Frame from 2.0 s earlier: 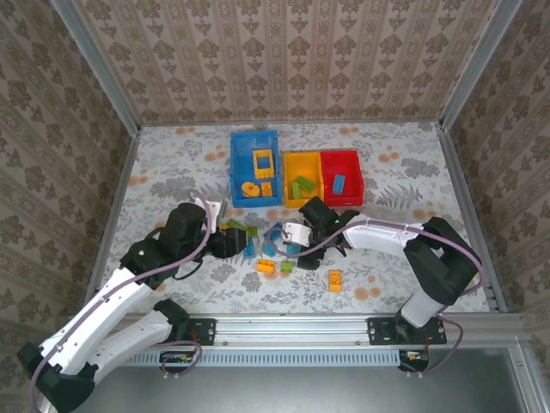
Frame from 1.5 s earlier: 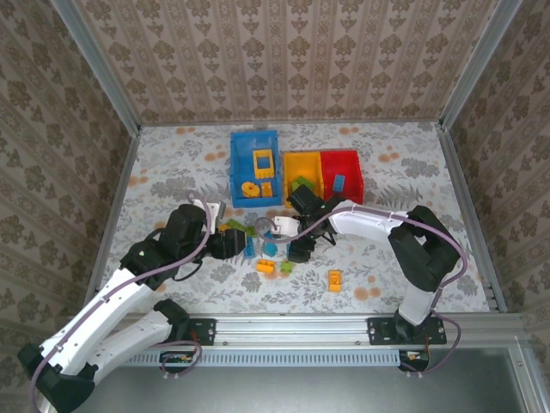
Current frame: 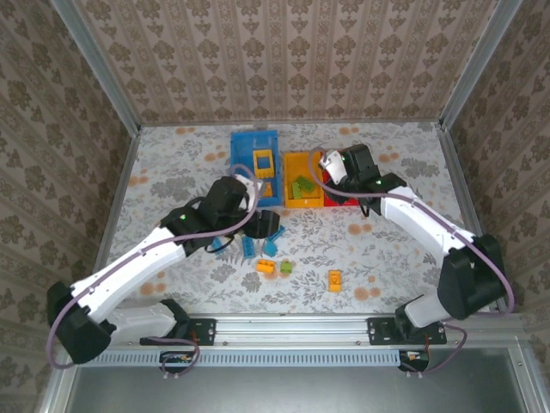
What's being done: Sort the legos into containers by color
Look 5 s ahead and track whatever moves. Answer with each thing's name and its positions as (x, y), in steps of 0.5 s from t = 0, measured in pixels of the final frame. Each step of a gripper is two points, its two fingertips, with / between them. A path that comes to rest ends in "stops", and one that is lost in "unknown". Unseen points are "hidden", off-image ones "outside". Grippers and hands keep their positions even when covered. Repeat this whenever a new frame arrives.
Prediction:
green rectangular brick: hidden hidden hidden (212, 219) (211, 218) (210, 218) hidden hidden hidden (306, 174) (306, 174)
robot's left gripper: (258, 215)/(276, 220) (285, 201)/(303, 210) (274, 203)/(293, 211) (209, 204)/(229, 202) (196, 221)/(217, 221) (202, 218)/(218, 219) (203, 205)/(212, 206) (271, 169)/(280, 171) (306, 161)/(314, 162) (302, 168)/(315, 167) (298, 172)/(314, 170)
robot's right gripper: (327, 187)/(334, 181) (347, 175)/(356, 174) (338, 175)/(355, 175) (311, 170)/(330, 167) (263, 220)/(278, 209) (258, 221)/(273, 210) (262, 214)/(278, 204) (316, 170)/(334, 172) (329, 170)/(347, 173) (332, 176)/(351, 179) (328, 182)/(347, 183)

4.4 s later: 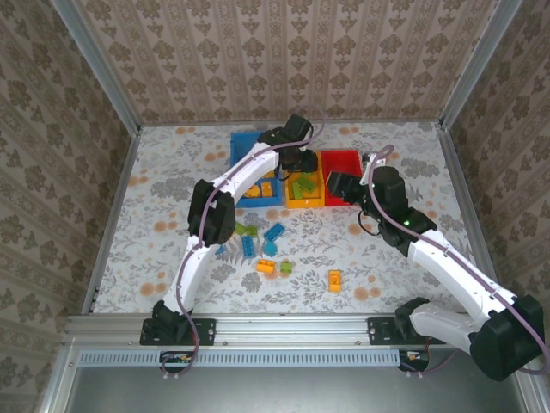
long blue brick: (274, 231) (274, 231) (274, 231) (274, 231) (274, 231) (274, 231) (277, 229) (280, 226) hidden (345, 173) (348, 176)
robot's left gripper: (303, 168)/(312, 168) (301, 171)/(316, 170) (275, 164)/(290, 161) (224, 211)/(240, 208) (220, 225)/(237, 225) (215, 225)/(232, 228) (214, 228)/(232, 230) (232, 219)/(249, 221) (277, 197)/(294, 202) (285, 199)/(302, 206) (302, 240)/(316, 252)
robot's right gripper: (332, 175)/(351, 178) (330, 178)/(349, 181) (313, 199)/(333, 195) (286, 230)/(304, 219) (266, 221)/(286, 226) (270, 224)/(287, 237) (273, 228)/(283, 236) (306, 198)/(313, 204) (343, 168)/(351, 170) (335, 161)/(350, 164) (341, 156)/(360, 160)

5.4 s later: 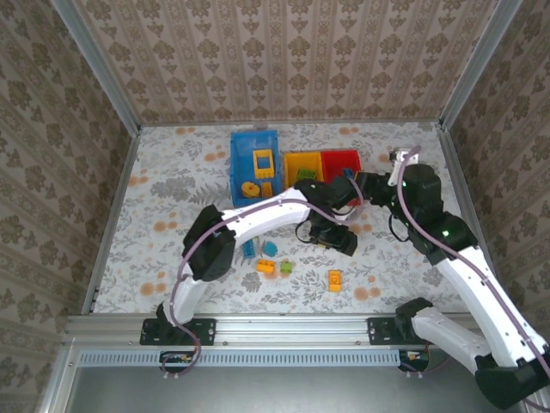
orange stepped brick: (334, 281) (334, 281) (334, 281) (329, 281) (287, 224) (254, 169) (249, 172) stops
robot's left gripper: (329, 248)/(347, 255) (320, 269)/(343, 277) (322, 278)/(343, 285) (325, 278)/(334, 280) (278, 214)/(287, 214) (248, 161)/(257, 160) (242, 167)/(256, 167) (243, 170)/(260, 170) (228, 224)/(246, 226) (231, 245)/(245, 249) (234, 244)/(248, 248)
robot's right gripper: (359, 174)/(383, 176) (369, 198)/(395, 198) (358, 211)/(381, 209) (349, 211)/(369, 207) (337, 194)/(355, 192) (287, 185)/(305, 181) (284, 179)/(302, 176) (283, 217)/(301, 208) (284, 257)/(301, 256) (278, 267)/(298, 271) (285, 265)/(294, 266)

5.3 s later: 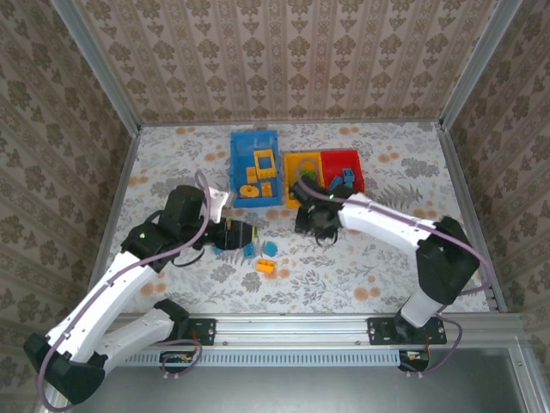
robot's left gripper: (238, 228)/(253, 232) (255, 206)/(271, 209) (251, 205)/(268, 208) (231, 210)/(249, 209) (217, 232)/(234, 225) (242, 257)/(261, 253) (245, 268)/(266, 258) (252, 263)/(281, 267) (258, 267)/(278, 272) (262, 240)/(277, 243) (248, 174)/(262, 174)
robot's right gripper: (303, 231)/(312, 233) (302, 183)/(311, 185) (300, 188)/(315, 191) (302, 173)/(319, 176) (285, 229)/(301, 218) (284, 238)/(300, 222) (288, 237)/(304, 222) (296, 238)/(313, 223) (312, 247)/(329, 233) (312, 245)/(330, 232) (298, 196)/(319, 189)

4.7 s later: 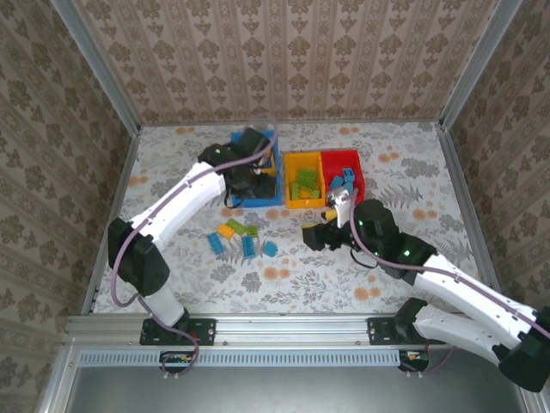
robot's left gripper: (253, 195)/(268, 195) (245, 174)/(258, 174) (246, 161)/(259, 159) (247, 162)/(260, 159) (246, 163)/(262, 159) (243, 159)/(255, 157) (236, 148)/(256, 143) (210, 219)/(232, 214) (205, 234)/(225, 230) (209, 232)/(229, 227) (259, 185)/(279, 184)
robot's right gripper: (302, 228)/(322, 216) (298, 194)/(320, 187) (296, 188)/(317, 184) (299, 184)/(319, 181) (299, 184)/(319, 181) (301, 185)/(321, 182) (301, 200)/(321, 193) (267, 257)/(283, 238) (262, 258)/(273, 242) (268, 250)/(273, 243) (338, 170)/(347, 170)

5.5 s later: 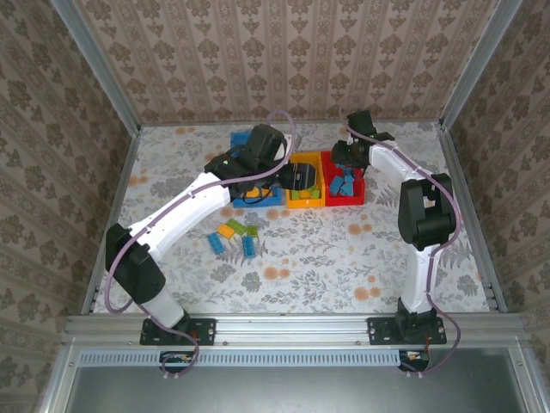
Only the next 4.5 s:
small green square brick: (252, 231) (252, 231) (252, 231) (252, 231) (251, 232) hidden hidden hidden hidden (304, 194)
robot's left gripper: (292, 174)/(312, 177) (255, 195)/(275, 193) (236, 226)/(257, 220) (245, 232)/(262, 232) (248, 236)/(260, 237) (263, 205)/(273, 206) (299, 173)/(309, 174) (297, 187)/(311, 189) (289, 183)/(307, 183) (204, 215)/(223, 209)
robot's right gripper: (335, 158)/(347, 160) (331, 157)/(347, 160) (290, 212)/(307, 205) (293, 215)/(310, 209) (293, 216)/(310, 210) (312, 198)/(331, 194) (333, 180)/(351, 184) (334, 181)/(352, 186) (321, 188)/(340, 189) (247, 249)/(264, 238)

